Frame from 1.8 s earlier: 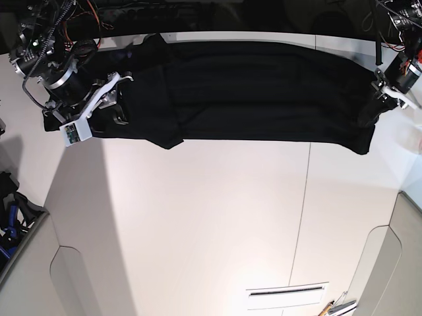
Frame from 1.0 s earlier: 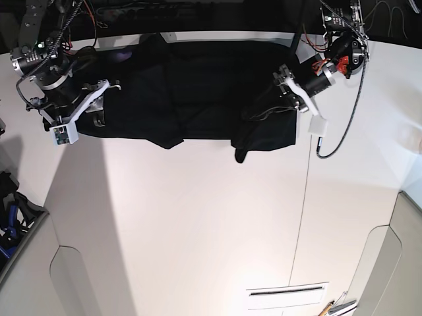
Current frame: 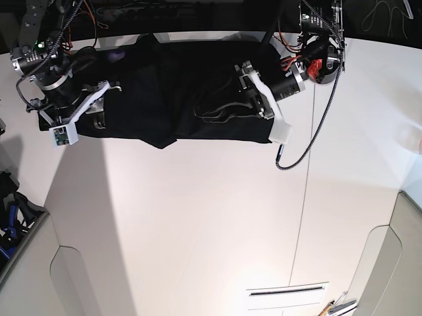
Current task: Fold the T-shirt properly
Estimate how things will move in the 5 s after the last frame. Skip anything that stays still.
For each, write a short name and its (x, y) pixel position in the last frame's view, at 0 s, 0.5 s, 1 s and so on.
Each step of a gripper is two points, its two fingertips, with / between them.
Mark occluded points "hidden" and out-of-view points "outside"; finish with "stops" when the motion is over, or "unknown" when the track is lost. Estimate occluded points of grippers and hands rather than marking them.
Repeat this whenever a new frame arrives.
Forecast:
black T-shirt with sun print: (161, 92) (161, 92) (161, 92) (161, 91) (160, 88) (160, 88) (160, 88) (161, 88) (164, 89) (170, 95) (200, 89)
robot's left gripper: (207, 119)/(198, 111) (234, 87)/(222, 72) (223, 62)/(214, 49) (170, 47)/(169, 46) (167, 64)/(156, 45) (167, 65)/(156, 46) (169, 68)/(158, 49) (168, 69)/(157, 50) (208, 87)/(207, 86) (303, 97)/(302, 96) (289, 78)/(289, 78)
robot's right gripper: (103, 130)/(82, 133) (101, 130)/(80, 134) (101, 132)/(80, 136) (104, 133)/(83, 136) (94, 134)/(73, 138) (39, 128)/(20, 127) (42, 122)/(33, 113) (69, 122)/(59, 116) (66, 125)/(65, 124) (77, 146)/(76, 146) (181, 123)/(180, 124)

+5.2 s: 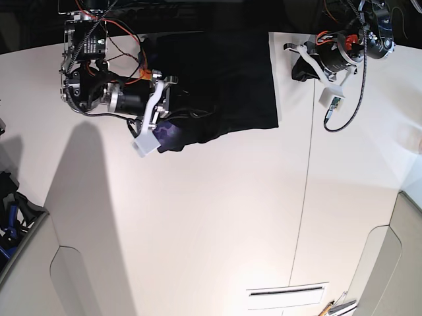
black T-shirt with sun print: (212, 87) (225, 84) (237, 89) (239, 84) stops
robot's left gripper: (289, 78)/(288, 78) (289, 78)/(288, 78) (289, 78)/(288, 78) (289, 78)/(288, 78) (289, 78)/(288, 78) (288, 78)/(288, 78) (287, 79)/(287, 79) (287, 79)/(287, 79) (315, 92)/(314, 92) (283, 95)/(282, 94) (259, 77)/(258, 77)
robot's right gripper: (210, 114)/(208, 115) (239, 109)/(237, 110) (262, 128)/(261, 130) (277, 105)/(275, 107) (292, 95)/(281, 110) (176, 155)/(170, 159) (211, 126)/(211, 126) (282, 69)/(281, 70) (259, 111)/(258, 112) (222, 149)/(222, 149) (221, 152)/(221, 152)

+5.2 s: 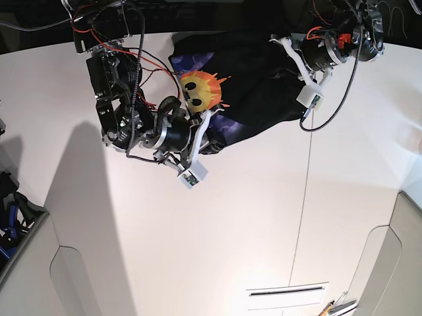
black T-shirt with sun print: (241, 86) (260, 101) (267, 101) (274, 102) (184, 121) (94, 141) stops
robot's left gripper: (263, 74)/(263, 74) (281, 133)/(280, 133) (290, 153)/(289, 152) (339, 156)/(338, 156) (337, 153)/(337, 153) (337, 153)/(336, 153) (337, 155)/(336, 155) (354, 124)/(353, 124) (368, 35)/(367, 35) outside outside
robot's right gripper: (222, 149)/(222, 149) (228, 114)/(228, 114) (256, 148)/(256, 149) (281, 96)/(281, 97) (177, 139)/(177, 140) (94, 145)/(93, 145) (83, 173)/(83, 173) (55, 146)/(55, 146) (40, 61)/(40, 61) outside outside

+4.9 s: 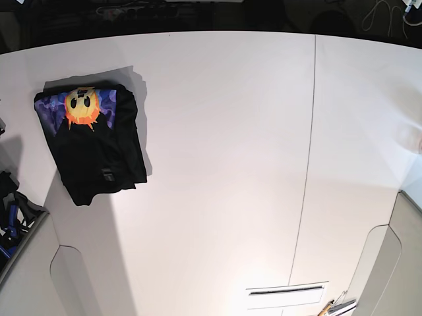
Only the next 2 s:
robot's left gripper: outside outside outside (284, 7)/(283, 7) (284, 13)/(283, 13)
robot's right gripper: outside outside outside (158, 2)/(158, 2) (164, 29)/(164, 29)

